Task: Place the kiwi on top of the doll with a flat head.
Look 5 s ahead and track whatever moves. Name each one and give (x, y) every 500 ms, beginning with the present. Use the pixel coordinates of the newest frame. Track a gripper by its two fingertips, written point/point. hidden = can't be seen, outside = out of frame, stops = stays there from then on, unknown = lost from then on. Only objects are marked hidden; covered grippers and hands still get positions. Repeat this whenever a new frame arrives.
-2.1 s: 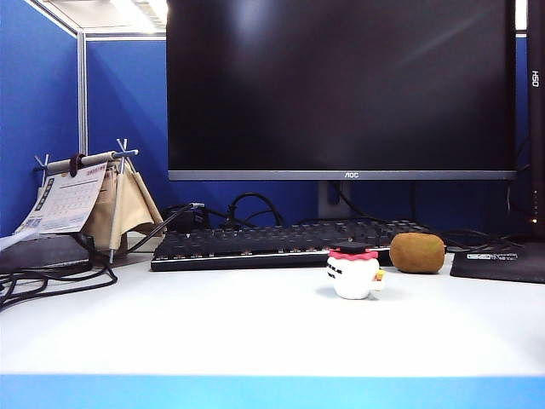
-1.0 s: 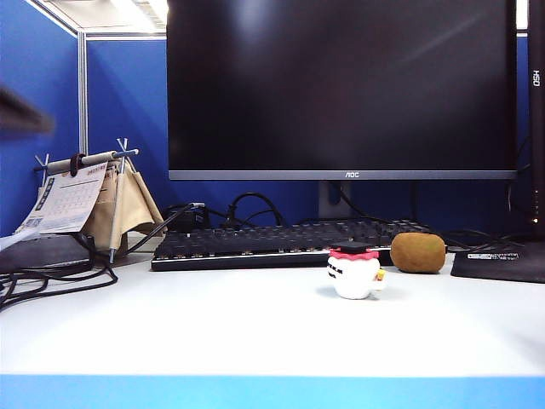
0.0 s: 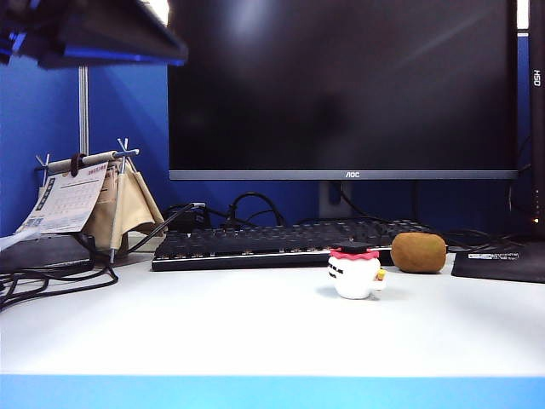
brown kiwi: (418, 253) (418, 253) (418, 253) (418, 253) (418, 253) (420, 253) (419, 206) (404, 124) (326, 142) (344, 203) (351, 211)
robot's left gripper: (199, 58)/(199, 58) (189, 115)/(189, 115) (170, 179)/(170, 179) (170, 179)/(170, 179) (169, 179)/(169, 179) (170, 179)/(170, 179) (171, 175)/(171, 175) (168, 176)/(168, 176) (163, 179)/(163, 179) (152, 198)/(152, 198) (152, 198)/(152, 198)
robot's right gripper: outside (501, 42)/(508, 44) (484, 119)/(491, 120) (428, 197)/(432, 198) (407, 225)/(439, 231) (394, 264)/(424, 269) (400, 244)/(421, 253) (375, 116)/(397, 129) (295, 154)/(320, 168) (310, 216)/(336, 223) (315, 222)/(341, 228)

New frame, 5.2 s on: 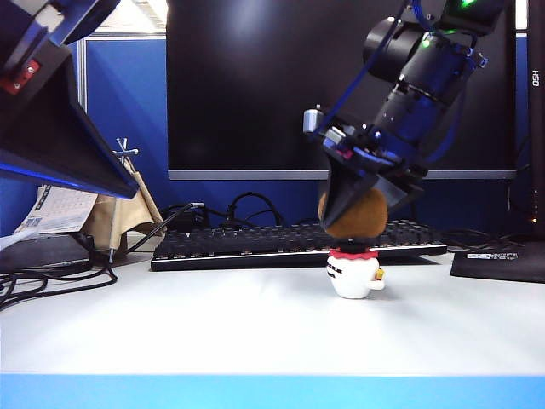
robot's left gripper: (152, 198)/(152, 198) (152, 198)/(152, 198) (152, 198)/(152, 198) (152, 198)/(152, 198) (151, 199)/(151, 199) (151, 200)/(151, 200) (151, 200)/(151, 200) (140, 166)/(140, 166) (64, 142)/(64, 142) outside (15, 271)/(15, 271)
robot's right gripper: (318, 226)/(345, 231) (318, 231)/(349, 237) (320, 234)/(352, 240) (314, 228)/(347, 235) (315, 248)/(349, 254) (310, 249)/(356, 258) (316, 192)/(362, 202) (351, 13)/(364, 21) outside outside outside

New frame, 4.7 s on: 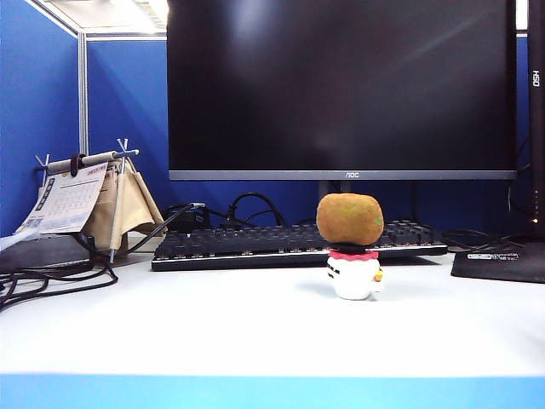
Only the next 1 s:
robot's left gripper: outside (15, 271)/(15, 271) (15, 271)/(15, 271)

